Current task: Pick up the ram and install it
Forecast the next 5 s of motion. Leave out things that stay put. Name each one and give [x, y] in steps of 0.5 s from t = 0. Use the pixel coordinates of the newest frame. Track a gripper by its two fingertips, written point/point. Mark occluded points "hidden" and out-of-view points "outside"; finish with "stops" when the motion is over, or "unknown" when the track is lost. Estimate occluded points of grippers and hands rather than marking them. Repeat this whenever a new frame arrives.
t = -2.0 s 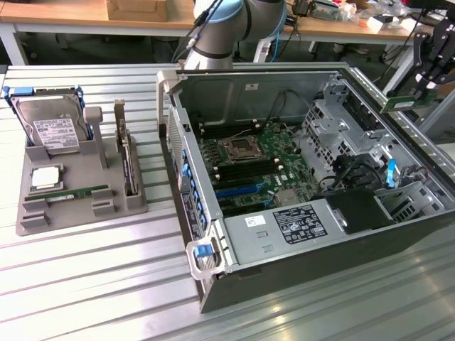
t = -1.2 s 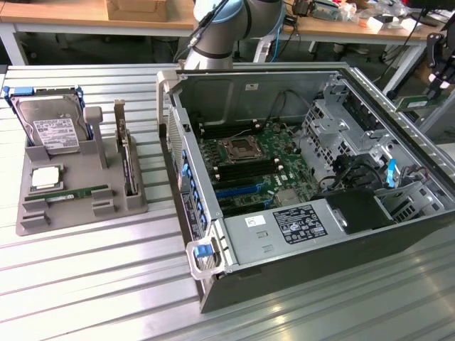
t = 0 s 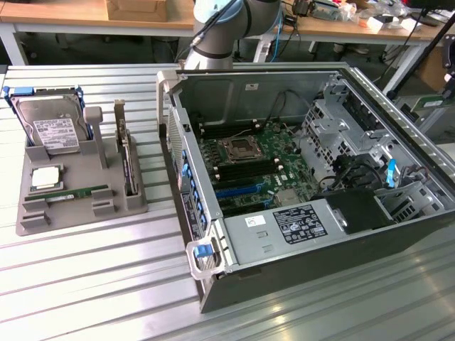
green RAM stick: [439, 101] [445, 101] [444, 100] [439, 101] [419, 101] [402, 101] [386, 94] [376, 93] [368, 95] [353, 96] [328, 97]
gripper: [447, 94]/[448, 95] [452, 94]/[453, 94] outside [447, 94]/[448, 95] [432, 96]/[433, 96] [410, 95]/[411, 95] [392, 86]/[393, 87] [384, 89]/[384, 89] [378, 89]/[378, 90] [358, 90]/[358, 91] [328, 92]/[329, 93]

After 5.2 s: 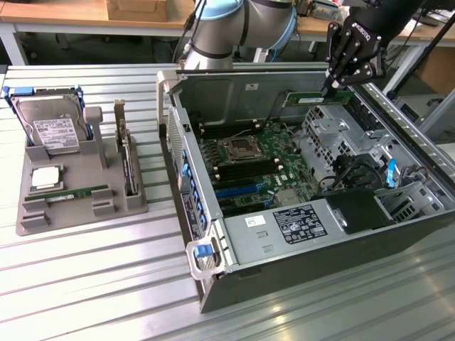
green RAM stick: [318, 98] [318, 98] [318, 98] [317, 99] [315, 103] [313, 107] [311, 110] [310, 113] [309, 115] stops
gripper: [325, 93]/[326, 94] [325, 93]/[326, 94] [325, 93]/[326, 94] [324, 94]/[325, 95] [322, 98]/[323, 99] [320, 102]/[321, 103] [318, 105]/[319, 106] [317, 107]/[318, 108] [316, 109]/[317, 110] [315, 111]/[316, 112] [314, 113]/[315, 114]

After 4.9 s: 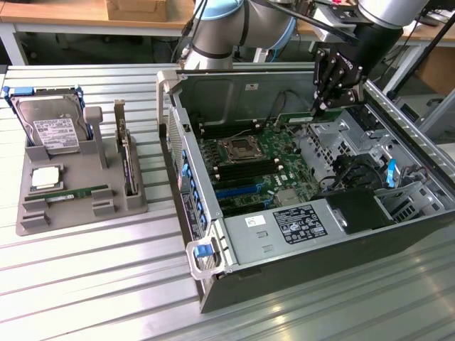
green RAM stick: [308, 117] [307, 119] [306, 121] [305, 123] [304, 125] [303, 126] [302, 128] [301, 130] [300, 132] stops
gripper: [314, 113]/[315, 114] [313, 115]/[314, 116] [312, 117]/[313, 117] [311, 118]/[312, 119] [311, 120]/[311, 121] [310, 122]/[310, 123] [309, 124]/[309, 125] [308, 126]/[308, 127] [307, 127]/[307, 128] stops

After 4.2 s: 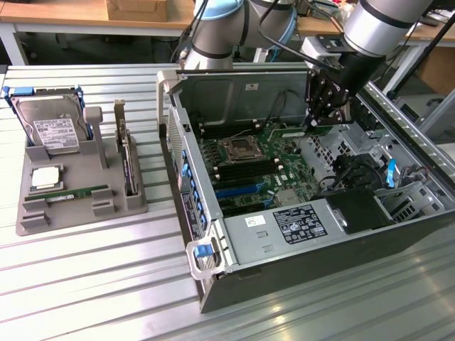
green RAM stick: [300, 132] [300, 133] [299, 135] [298, 136] [298, 138] [297, 139] [296, 140] [296, 141] [295, 143] stops
gripper: [307, 128]/[307, 129] [306, 129]/[306, 130] [305, 130]/[306, 131] [304, 132]/[305, 133] [304, 133]/[304, 134] [303, 135]/[303, 135] [302, 136]/[303, 137] [302, 137]/[302, 138] [301, 139]/[301, 139] stops

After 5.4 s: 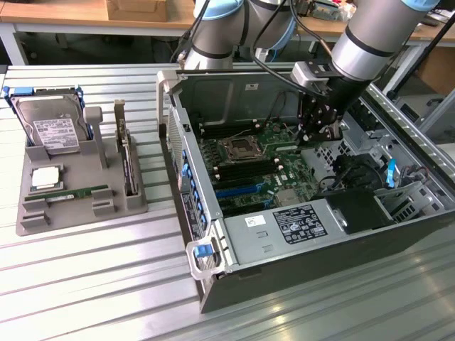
green RAM stick: [293, 146] [292, 147] [292, 149] [291, 150] [291, 151] [290, 152] [290, 152] [286, 154] [280, 156] [273, 157] [269, 160]
gripper: [299, 142]/[300, 143] [299, 143]/[299, 144] [298, 144]/[298, 145] [297, 145]/[298, 146] [297, 147]/[297, 148] [296, 148]/[297, 149] [296, 149]/[296, 150] [292, 150]/[293, 151] [285, 152]/[285, 153] [280, 153]/[280, 154] [272, 156]/[273, 157]

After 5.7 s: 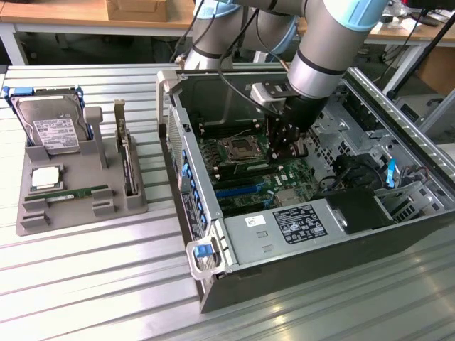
green RAM stick: [264, 164] [260, 165] [257, 165] [253, 165] [251, 166] stops
gripper: [269, 160]/[269, 161] [265, 159]/[265, 160] [260, 160]/[260, 161] [258, 159]/[258, 160] [257, 162]/[257, 162] stops

